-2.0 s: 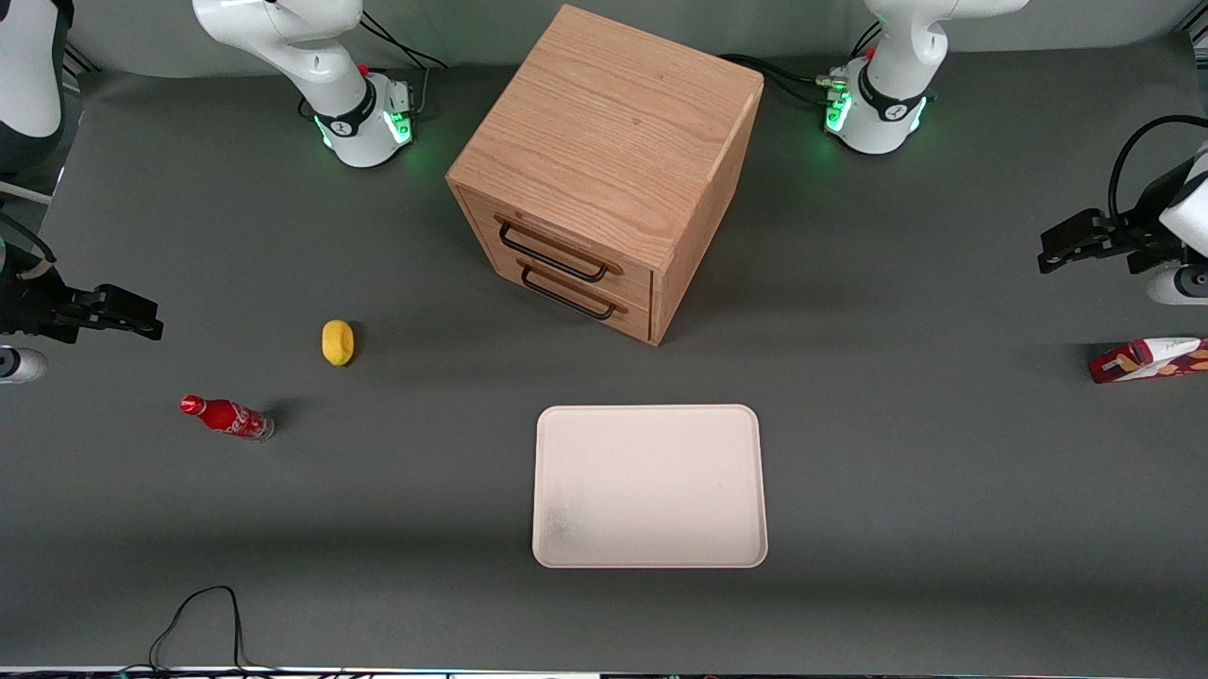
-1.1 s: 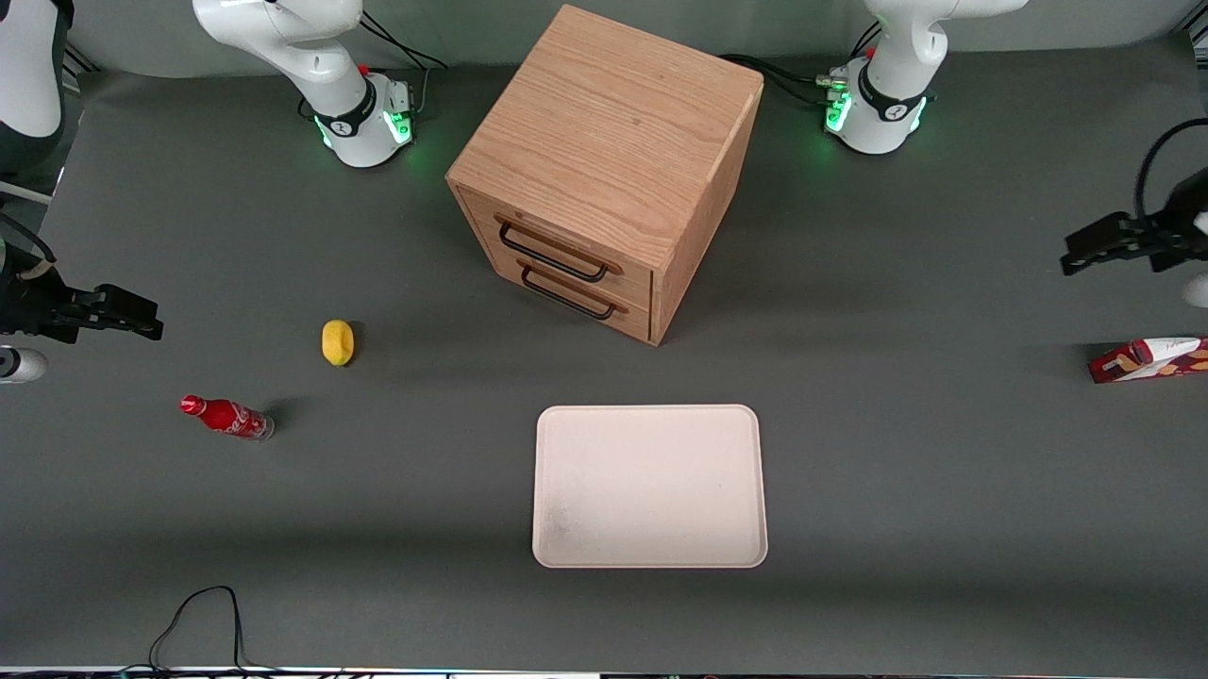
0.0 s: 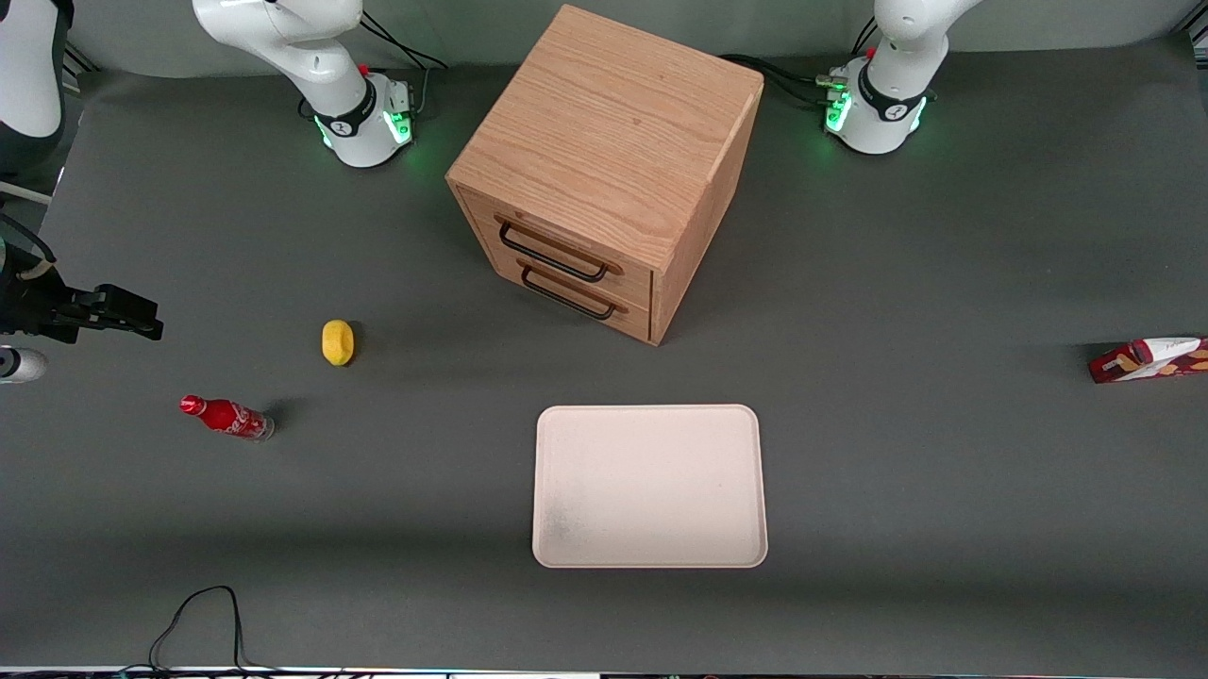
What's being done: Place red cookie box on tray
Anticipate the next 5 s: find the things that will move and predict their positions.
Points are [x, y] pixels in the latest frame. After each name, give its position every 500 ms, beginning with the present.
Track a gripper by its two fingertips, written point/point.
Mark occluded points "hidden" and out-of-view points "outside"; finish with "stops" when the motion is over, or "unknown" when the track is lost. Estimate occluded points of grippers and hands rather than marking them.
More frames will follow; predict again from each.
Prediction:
red cookie box: [1166, 358] [1166, 358] [1166, 358] [1166, 358] [1166, 358] [1167, 358] [1174, 351] [1206, 326] hidden [1202, 320] [1053, 367]
gripper: outside outside outside outside outside/[1188, 325] [1196, 362]/[1186, 339] [1205, 349]/[1205, 348] outside outside outside [1041, 364]/[1042, 362]

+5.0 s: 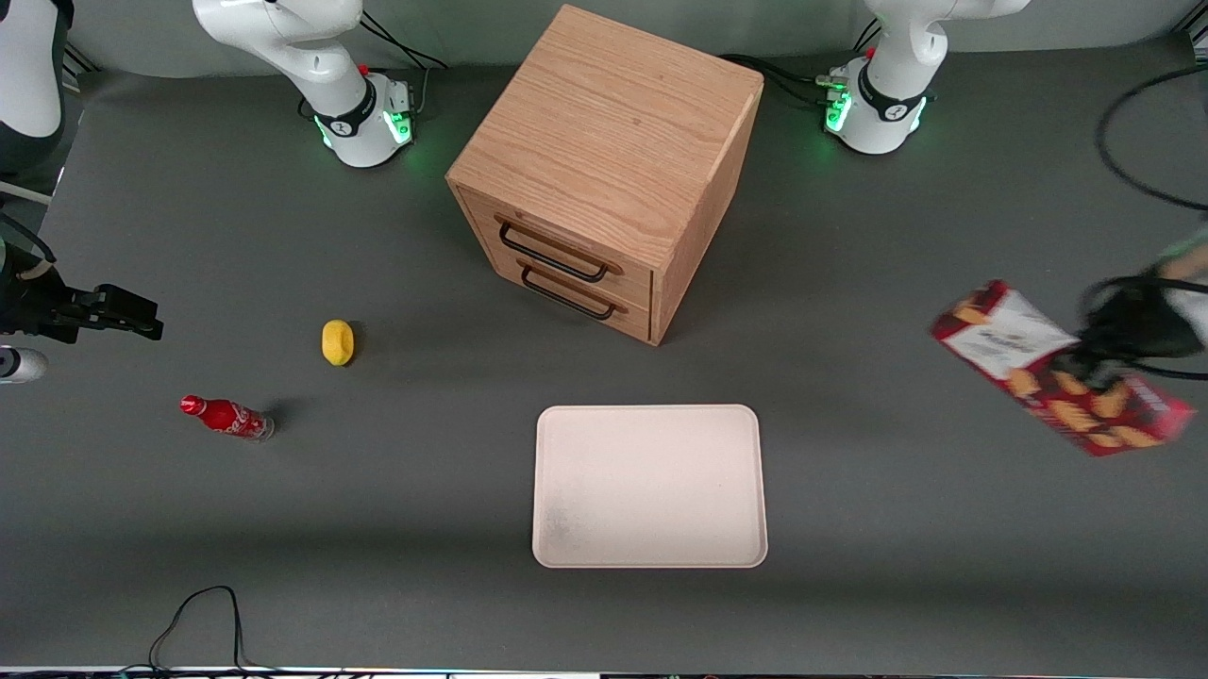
red cookie box: [1063, 368] [873, 352] [828, 389] [782, 427] [740, 462] [741, 467] stops
gripper: [1053, 364]/[1054, 362] [869, 347]/[870, 346] [806, 359]/[808, 358] [771, 411]/[772, 411] [740, 460]/[741, 460] [746, 477]/[747, 477] [743, 479]/[745, 479] [733, 477]/[753, 476] [738, 456]/[799, 449] [803, 347]/[879, 335] [917, 290]/[999, 280]

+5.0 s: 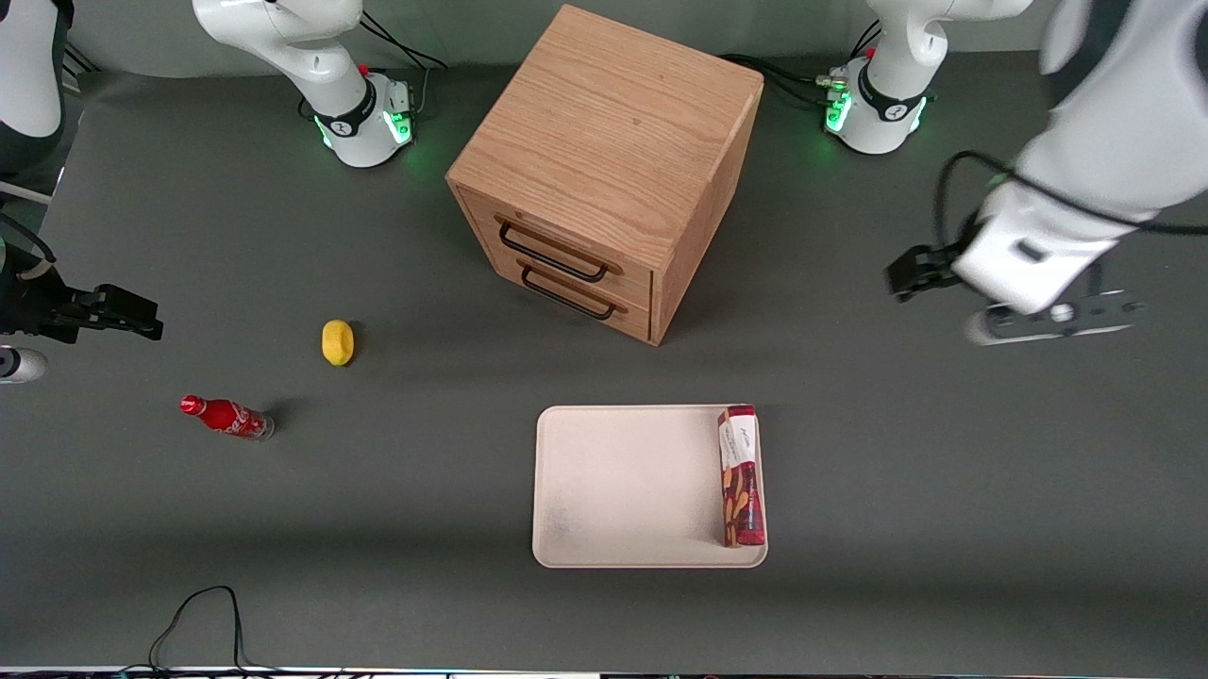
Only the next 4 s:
gripper: [908, 292]/[991, 282] [1027, 269]/[1109, 263] [1032, 292]/[1110, 284] [1048, 262]/[1128, 252] [1047, 263]/[1129, 257] [1041, 289]/[1123, 288] [1044, 278]/[1126, 276] [1031, 275]/[1113, 275] [1039, 261]/[1121, 261]

